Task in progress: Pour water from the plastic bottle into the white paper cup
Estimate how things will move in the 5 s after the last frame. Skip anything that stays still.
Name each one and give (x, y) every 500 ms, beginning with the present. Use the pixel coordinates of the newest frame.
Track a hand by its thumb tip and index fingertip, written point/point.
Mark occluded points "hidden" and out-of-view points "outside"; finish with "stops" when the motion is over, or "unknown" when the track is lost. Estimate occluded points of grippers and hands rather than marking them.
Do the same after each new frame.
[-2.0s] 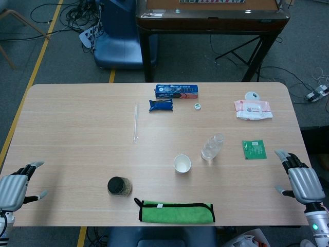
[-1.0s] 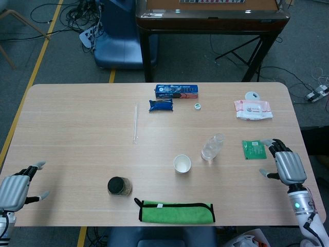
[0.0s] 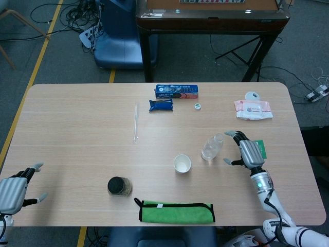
clear plastic bottle: (212, 147) (212, 147) (210, 149) (206, 150) (205, 151) (204, 151) (203, 150) (201, 148) (196, 148) (194, 147) (196, 145)
right robot hand: (224, 159)/(224, 133) (215, 159)/(214, 133) (209, 160)/(207, 135) (204, 162)/(202, 137) (201, 162)/(200, 139) (200, 162)/(203, 141) (200, 159)/(201, 140) (199, 158)/(198, 139) (198, 157)/(192, 139) (199, 154)/(190, 139) (200, 151)/(191, 137)

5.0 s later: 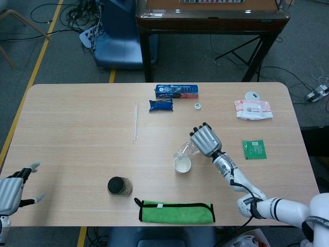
clear plastic bottle: (196, 145) (206, 144) (211, 144) (213, 145) (213, 144) (210, 144) (209, 143) (209, 143) (208, 145) (210, 148) (215, 151)
right robot hand: (200, 151)/(191, 137) (209, 151)/(199, 137) (213, 151)/(203, 137) (214, 151)/(204, 138) (214, 151)/(204, 138) (210, 151)/(201, 138) (209, 150)/(200, 137) (209, 150)/(200, 136) (212, 153)/(203, 137) (214, 157)/(208, 138) (215, 162)/(212, 140)

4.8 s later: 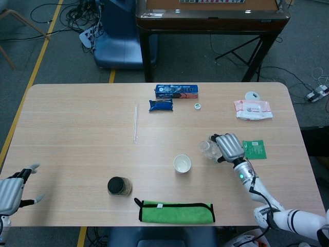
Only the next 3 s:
clear plastic bottle: (212, 149) (220, 153) (224, 155) stops
right robot hand: (214, 161)/(209, 138) (216, 163)/(217, 142) (219, 166)/(222, 145) (221, 168)/(222, 145) (230, 168)/(227, 143) (250, 172)/(246, 145) (264, 180)/(261, 153)

